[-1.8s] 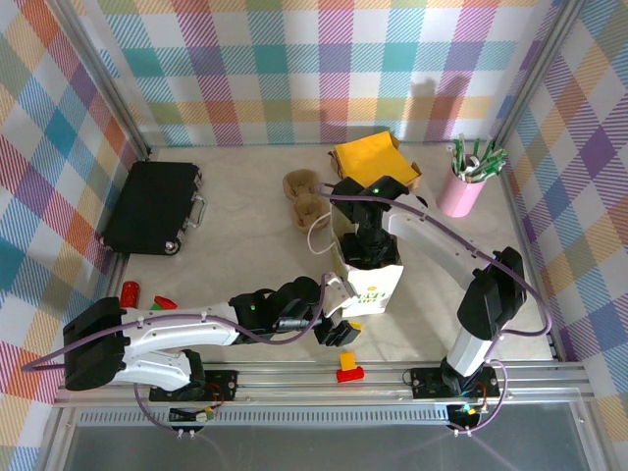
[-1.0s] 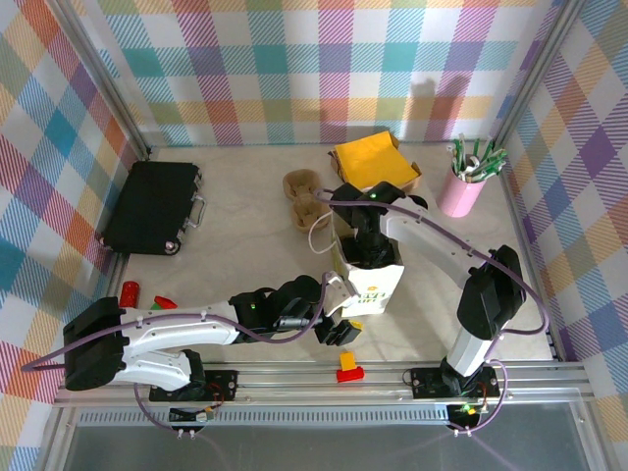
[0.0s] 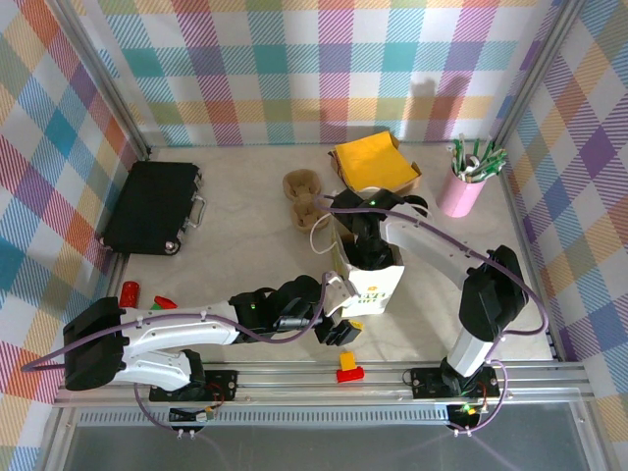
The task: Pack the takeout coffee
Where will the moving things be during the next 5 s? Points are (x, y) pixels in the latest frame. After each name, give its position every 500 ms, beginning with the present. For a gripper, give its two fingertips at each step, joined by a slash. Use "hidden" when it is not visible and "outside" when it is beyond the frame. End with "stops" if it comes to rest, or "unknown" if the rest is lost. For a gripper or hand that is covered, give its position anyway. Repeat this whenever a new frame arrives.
robot's left gripper: (348, 300)/(360, 324) (348, 300)/(360, 324) (348, 300)/(360, 324) (348, 300)/(360, 324) (347, 299)/(360, 324) (346, 297)/(360, 322) (346, 297)/(360, 321) (346, 296)/(359, 320) (345, 296)/(359, 320) (341, 295)/(355, 320) (333, 284)/(349, 310)
robot's right gripper: (352, 275)/(376, 273) (352, 276)/(376, 273) (352, 276)/(376, 274) (352, 276)/(376, 274) (352, 277)/(376, 275) (353, 280)/(376, 278) (352, 278)/(376, 275) (352, 276)/(379, 273) (353, 274)/(385, 270) (353, 269)/(386, 264) (351, 260)/(385, 256)

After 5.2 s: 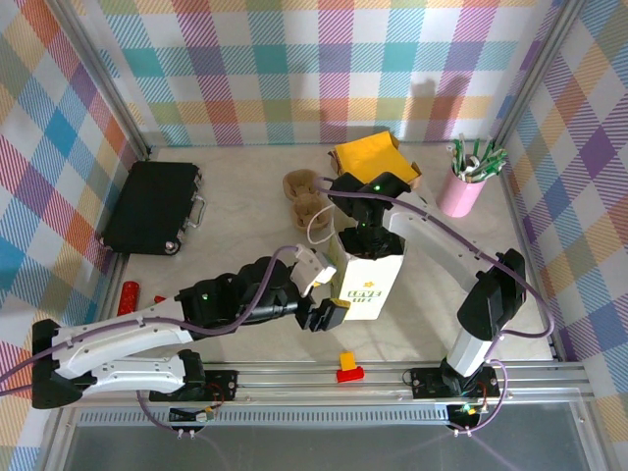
white paper bag: (367, 256) (367, 257) (368, 260) (367, 259) (370, 257) (377, 255) (382, 253) (382, 253) (382, 253) (365, 254) (348, 255)
coffee cup with black lid: hidden hidden (362, 273) (364, 271) (369, 270) (375, 271) (379, 271) (379, 271) (379, 271) (360, 272) (340, 274)
brown pulp cup carrier: hidden hidden (362, 267) (364, 265) (368, 264) (373, 263) (376, 263) (376, 263) (376, 263) (358, 263) (340, 264)
robot's left gripper: (330, 277)/(348, 302) (312, 239)/(337, 244) (315, 239)/(340, 240) (306, 245)/(331, 245) (304, 247)/(330, 247) (309, 239)/(334, 240) (326, 232)/(350, 233) (334, 232)/(355, 234) (344, 232)/(356, 233) (343, 231)/(344, 231) (324, 231)/(325, 231)
robot's right gripper: (351, 260)/(385, 256) (351, 262)/(384, 258) (350, 262)/(384, 258) (347, 252)/(382, 248) (345, 241)/(381, 238) (352, 224)/(388, 223) (396, 202)/(432, 207) (431, 207)/(465, 218) (431, 212)/(464, 222) (424, 214)/(455, 224) (421, 214)/(451, 223)

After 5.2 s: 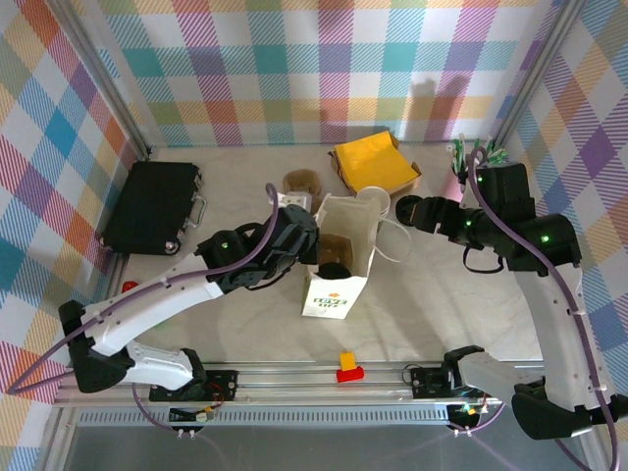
white paper bag: (341, 255) (314, 261) (299, 263) stops
coffee cup with black lid: (333, 275) (311, 280) (302, 282) stops
brown pulp cup carrier: (333, 264) (311, 270) (302, 273) stops
white wrapped straw: hidden hidden hidden hidden (464, 179) (464, 179) (464, 179) (464, 179) (465, 178) (461, 172) (454, 162)
robot's left gripper: (311, 233)/(312, 233) (278, 243)/(279, 243) (261, 247)/(270, 246) (246, 241)/(265, 241) (239, 238)/(261, 239) (240, 240)/(263, 241) (240, 241)/(263, 243) stops
robot's right gripper: (419, 214)/(449, 224) (413, 213)/(443, 222) (410, 205)/(440, 213) (428, 178)/(457, 184) (471, 157)/(491, 165) (468, 146)/(486, 151) (467, 154)/(483, 157) (472, 156)/(482, 158) (477, 152)/(481, 153) (486, 141)/(488, 141) (504, 116)/(505, 116)

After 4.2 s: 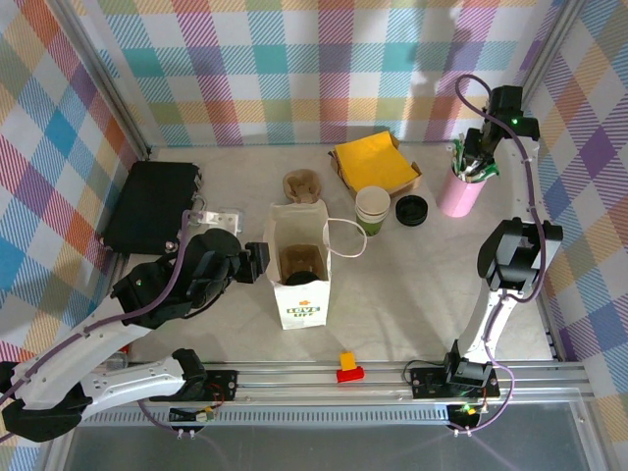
white wrapped straw: (465, 178) (458, 168) (451, 158) (444, 148) (371, 182) (314, 222) (300, 242) (295, 258) (293, 275) hidden hidden
robot's left gripper: (239, 243)/(262, 245) (237, 244)/(260, 245) (234, 244)/(256, 246) (232, 248)/(253, 249) (206, 253)/(228, 253) (196, 256)/(219, 256) stops
robot's right gripper: (478, 152)/(481, 153) (495, 130)/(496, 130) (511, 105)/(513, 106) (487, 107)/(488, 108) (402, 130)/(402, 129) (316, 176)/(317, 175) (290, 214)/(290, 214) (282, 227)/(283, 226) (277, 233)/(290, 225) (278, 211)/(295, 199) (323, 158)/(346, 150)

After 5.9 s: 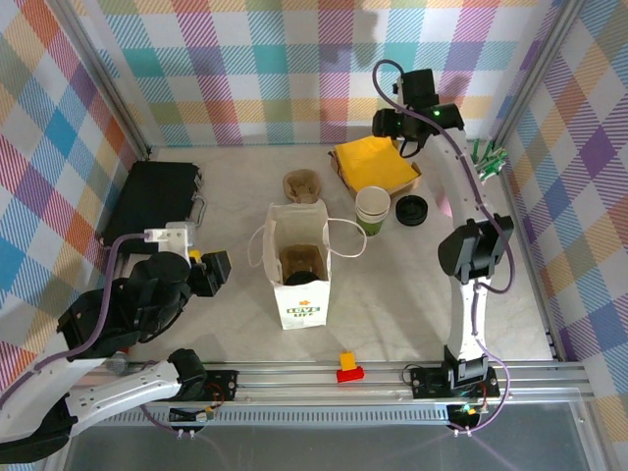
robot's right gripper: (381, 126)/(402, 128) (383, 150)/(404, 152) (377, 162)/(400, 164) (375, 172)/(397, 171) (379, 174)/(395, 174) (383, 174)/(389, 174) (385, 156)/(388, 157) (374, 158)/(397, 159) (374, 174)/(397, 175) (379, 175)/(390, 176) (383, 158)/(385, 158)

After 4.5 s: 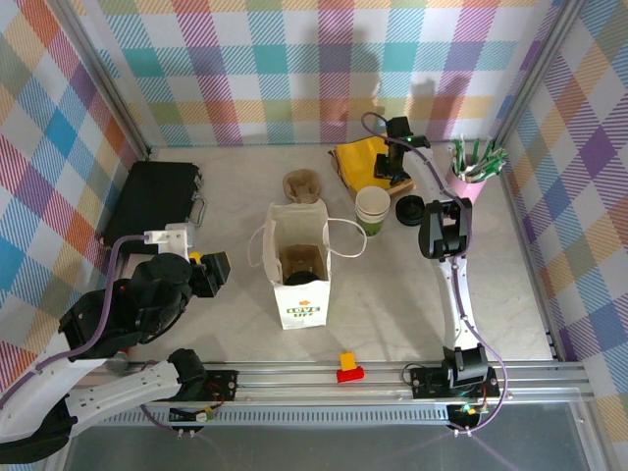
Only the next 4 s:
yellow napkin: (374, 162) (372, 158) (371, 148) (359, 118) (332, 165) (301, 233) (302, 241) (303, 249) (304, 257)
robot's left gripper: (200, 254)/(223, 253) (198, 255)/(220, 254) (196, 256)/(219, 255) (200, 255)/(223, 254) (224, 250)/(246, 251) (222, 254)/(243, 254) (222, 256)/(242, 256) (219, 258)/(240, 258) (214, 255)/(235, 255)
robot's right gripper: (379, 175)/(390, 176) (382, 160)/(385, 160) (384, 143)/(385, 144) (381, 104)/(382, 104) (327, 155)/(328, 155) (306, 221)/(307, 221) (294, 245)/(295, 245) (291, 251)/(300, 249) (277, 223)/(304, 217)

